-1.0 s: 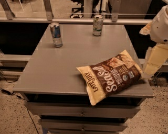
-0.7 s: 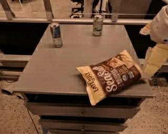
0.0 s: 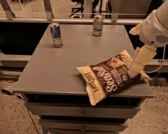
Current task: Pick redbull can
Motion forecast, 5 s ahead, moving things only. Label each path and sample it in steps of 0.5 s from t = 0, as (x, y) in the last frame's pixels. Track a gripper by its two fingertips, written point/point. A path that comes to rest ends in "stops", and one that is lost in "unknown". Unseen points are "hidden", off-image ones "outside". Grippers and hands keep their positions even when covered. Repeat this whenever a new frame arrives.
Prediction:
robot gripper: (131, 74)/(130, 32) (102, 64)/(106, 28) (73, 53)/(81, 23) (68, 53)/(78, 23) (63, 52)/(75, 24) (57, 48)/(71, 24) (54, 46)/(69, 24) (49, 44)/(64, 24) (46, 43)/(59, 26) (48, 40)/(54, 31) (49, 38)/(53, 32)

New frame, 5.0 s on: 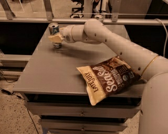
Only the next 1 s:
blue and silver Red Bull can: (55, 35) (56, 28) (55, 17)
robot gripper: (49, 38)/(53, 32) (49, 30)/(53, 24) (47, 20)/(52, 13)

